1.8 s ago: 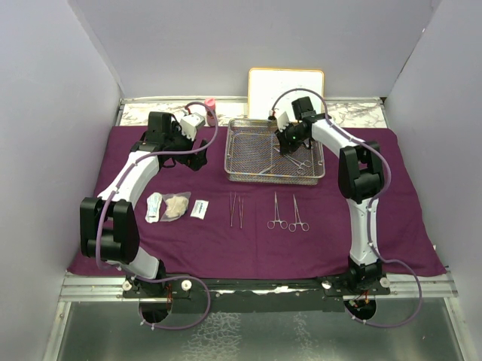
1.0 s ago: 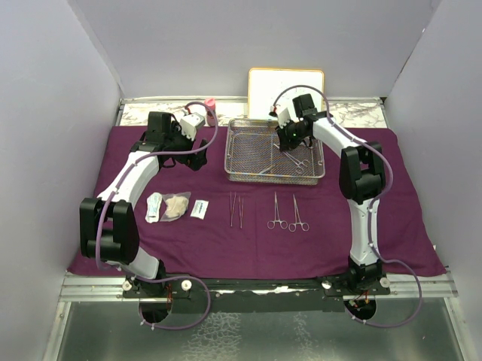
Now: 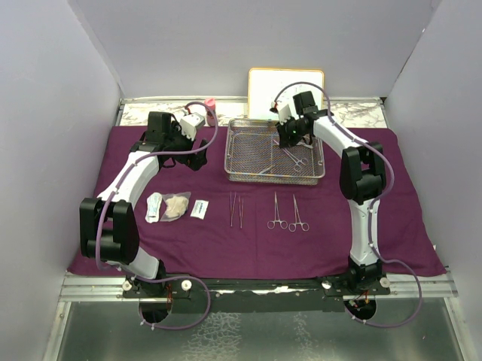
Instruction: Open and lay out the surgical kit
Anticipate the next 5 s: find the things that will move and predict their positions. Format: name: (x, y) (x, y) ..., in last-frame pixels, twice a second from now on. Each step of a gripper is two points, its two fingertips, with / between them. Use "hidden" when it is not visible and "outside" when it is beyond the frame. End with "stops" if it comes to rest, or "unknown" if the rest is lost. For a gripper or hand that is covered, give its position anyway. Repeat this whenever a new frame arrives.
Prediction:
steel ring-handled forceps: (292, 156) (292, 153) (291, 145) (299, 154) (306, 162) (314, 201) (312, 208) (314, 211) (317, 212) stops
robot's right gripper: (280, 147)/(281, 146) (279, 143)/(280, 142) (278, 133)/(280, 132) (282, 127)/(283, 126) (295, 147)/(296, 146) (305, 184)/(306, 184) (304, 191)/(305, 191) (308, 195)/(309, 194) (311, 196)/(312, 196) stops

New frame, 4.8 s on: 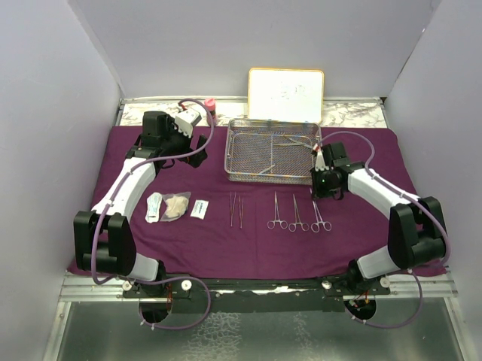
robot's right gripper: (313, 197)/(315, 197) (315, 199)/(316, 198) (315, 198)/(317, 198) (315, 198)/(317, 198) (315, 199)/(317, 199) (316, 198)/(317, 198) (315, 198)/(317, 198) (313, 196)/(320, 195) (311, 180)/(320, 178) (300, 151)/(307, 147) (286, 138)/(291, 133)

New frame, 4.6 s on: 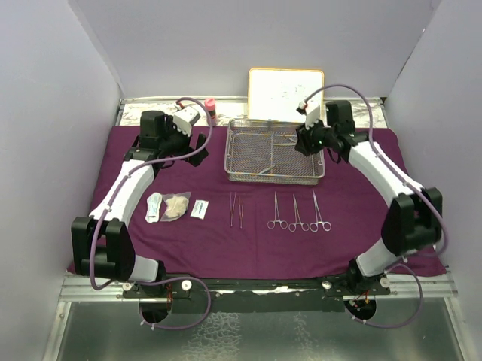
flat steel tweezers: (266, 170) (266, 170) (266, 170) (266, 170) (266, 170) (264, 168) (261, 165) (262, 151) (262, 144) (260, 151) (261, 156)
robot's left gripper: (187, 140)/(208, 153) (188, 142)/(208, 155) (190, 144)/(209, 157) (190, 147)/(209, 159) (190, 147)/(209, 159) (190, 147)/(209, 159) (190, 147)/(209, 159) (192, 142)/(211, 155) (228, 136)/(240, 150) (250, 147)/(254, 151) (255, 153)/(257, 154)
robot's right gripper: (297, 148)/(303, 143) (285, 137)/(291, 131) (283, 142)/(287, 137) (271, 158)/(273, 148) (265, 171)/(264, 160) (267, 170)/(266, 164) (267, 167)/(267, 166) (268, 153)/(268, 152) (269, 144)/(269, 143) (267, 152)/(267, 151) (267, 157)/(267, 155)

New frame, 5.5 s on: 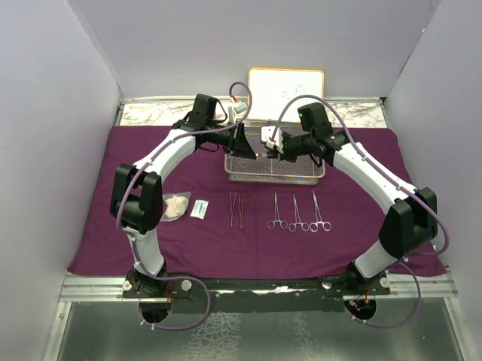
flat steel tweezers: (261, 156) (260, 156) (246, 159) (238, 156) (237, 157) (238, 157) (239, 158) (240, 158) (241, 159) stops
robot's left gripper: (256, 156)/(257, 156) (255, 157)/(256, 157) (244, 160)/(244, 160) (231, 161)/(232, 161) (231, 159)/(231, 160) (232, 160)/(232, 161) (233, 161)/(233, 161) (233, 161)/(233, 161) (233, 162)/(233, 162) (233, 162)/(233, 162) (231, 164)/(234, 168)
robot's right gripper: (267, 156)/(267, 155) (267, 160)/(267, 155) (269, 167)/(272, 151) (257, 152)/(266, 145) (248, 153)/(255, 152) (249, 150)/(253, 152) (250, 151)/(251, 152) stops

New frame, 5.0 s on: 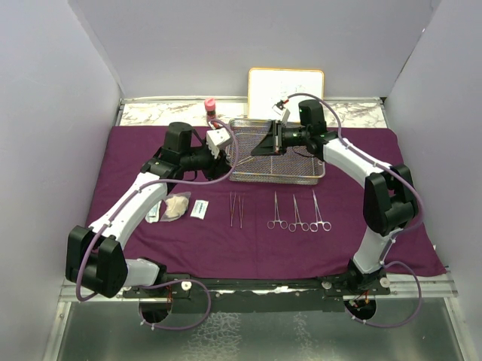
flat steel tweezers: (242, 162) (247, 168) (247, 187) (248, 204) (250, 207) stops
robot's left gripper: (231, 163)/(234, 169) (226, 161)/(234, 175) (204, 146)/(215, 157) (198, 141)/(210, 151) (186, 137)/(201, 146) stops
robot's right gripper: (252, 153)/(252, 153) (256, 155)/(257, 155) (259, 183)/(259, 183) (246, 189)/(246, 188) (248, 195)/(248, 195) (247, 200)/(247, 199) stops

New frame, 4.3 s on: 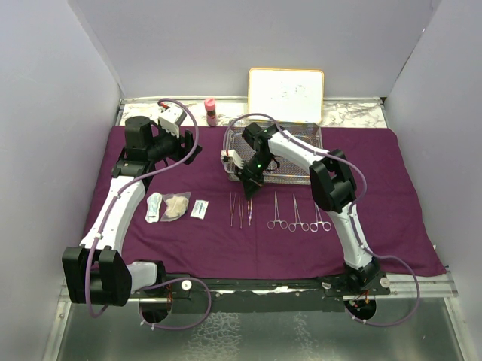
robot's right gripper: (246, 200)/(246, 199) (246, 200)/(246, 199) (246, 200)/(246, 199) (246, 199)/(246, 198) (246, 199)/(246, 198) (246, 199)/(246, 198) (246, 200)/(246, 197) (250, 203)/(251, 199) (249, 210)/(250, 205) stops

